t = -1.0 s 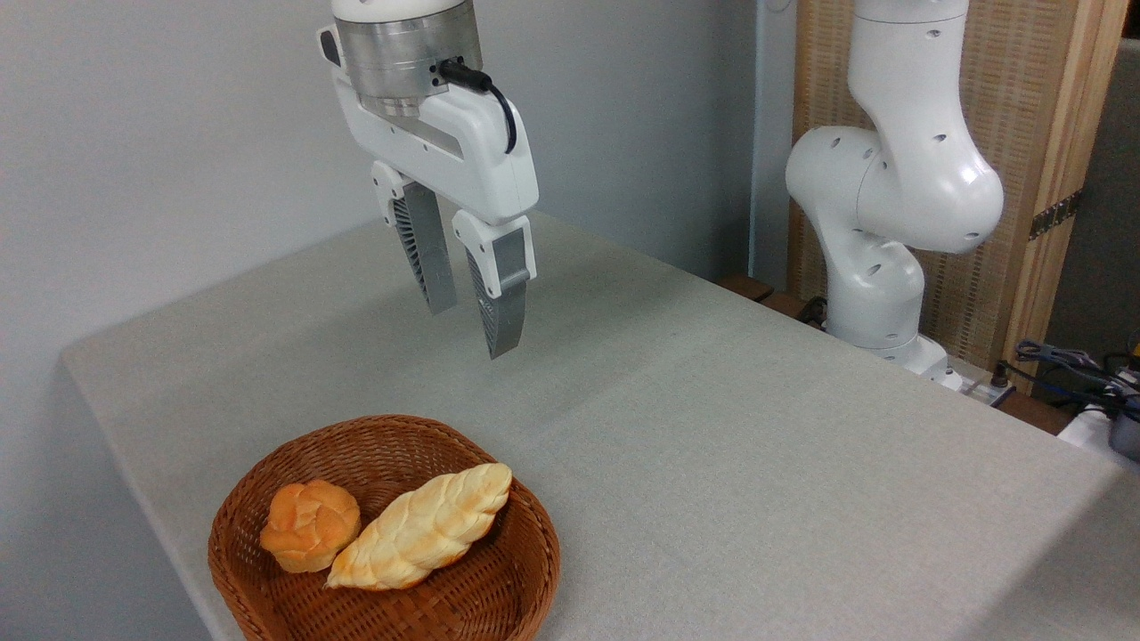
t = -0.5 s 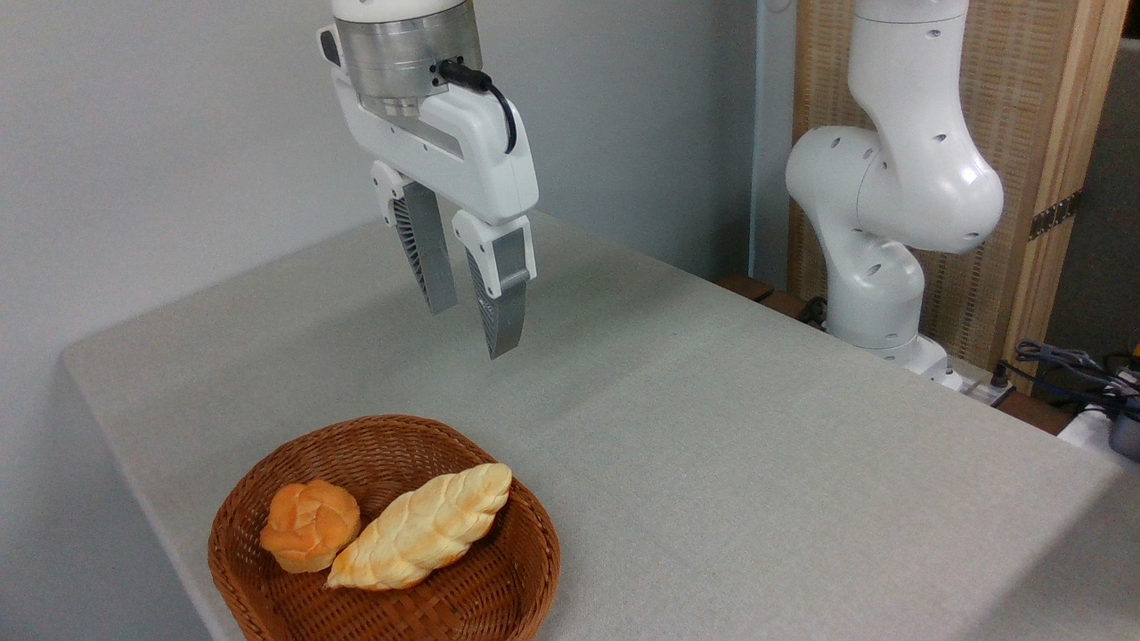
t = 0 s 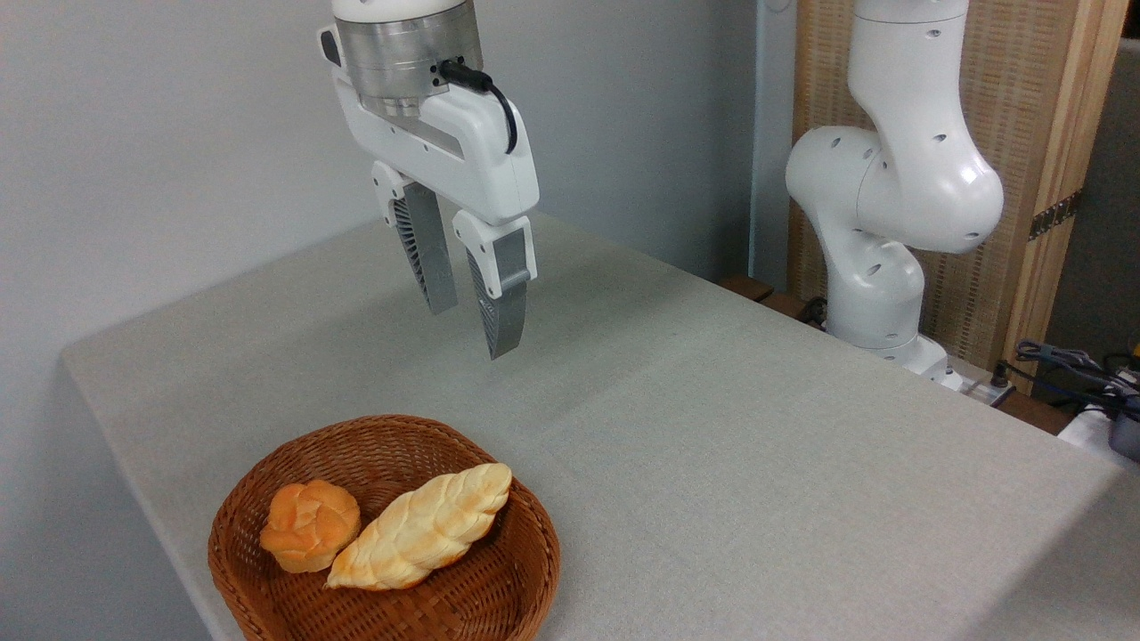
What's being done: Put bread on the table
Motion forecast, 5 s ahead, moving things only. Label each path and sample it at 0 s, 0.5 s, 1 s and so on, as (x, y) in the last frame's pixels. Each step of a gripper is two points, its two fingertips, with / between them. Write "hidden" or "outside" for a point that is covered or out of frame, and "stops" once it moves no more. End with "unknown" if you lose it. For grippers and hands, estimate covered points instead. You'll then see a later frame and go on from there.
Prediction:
round orange bread roll: (310, 525) (310, 525) (310, 525) (310, 525) (310, 525) (310, 525) (307, 523) (301, 518) (305, 524) (303, 522) (311, 499)
robot gripper: (444, 310)/(504, 353) (442, 312)/(502, 356) (385, 336)/(438, 384) (312, 386)/(357, 440) (303, 434)/(342, 492) (304, 466)/(333, 525) (308, 484)/(331, 544) (303, 493)/(324, 552) (305, 503)/(320, 538) (304, 504)/(317, 529) (310, 479)/(323, 504)

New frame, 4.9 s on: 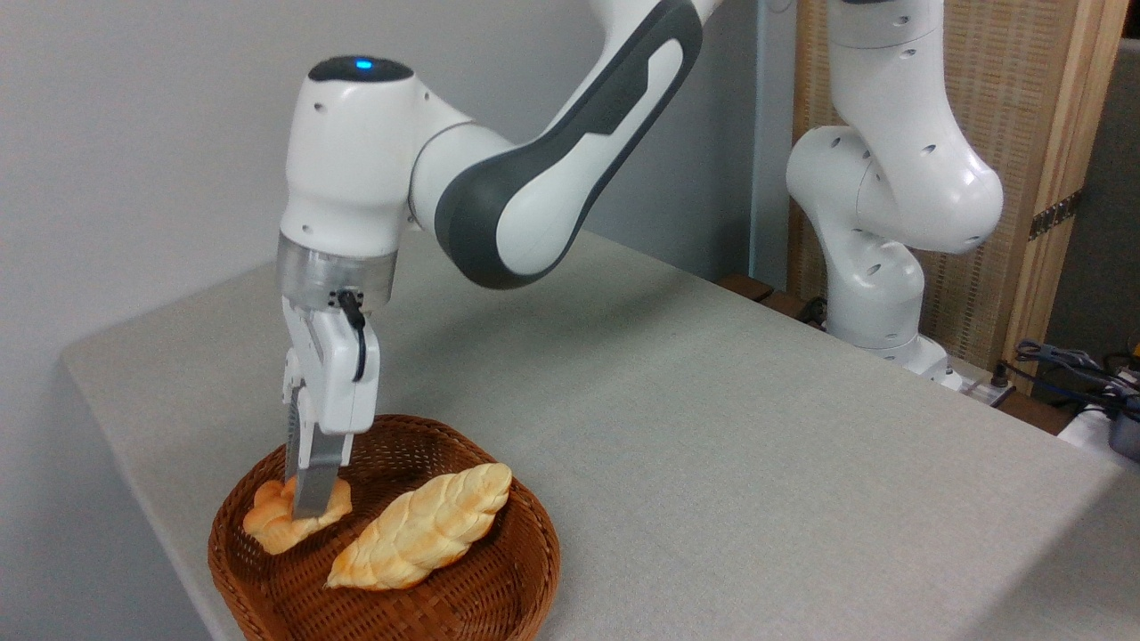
round orange bread roll: (296, 511) (370, 450) (444, 389) (498, 362) (522, 386) (539, 404) (545, 412) (551, 420) stops
robot gripper: (296, 491)/(308, 516) (367, 430)/(382, 453) (438, 368)/(456, 390) (485, 337)/(506, 361) (496, 350)/(519, 384) (489, 350)/(518, 389) (457, 330)/(494, 368) (424, 311)/(471, 347) (402, 292)/(459, 326) (412, 297)/(474, 334) (415, 293)/(476, 332)

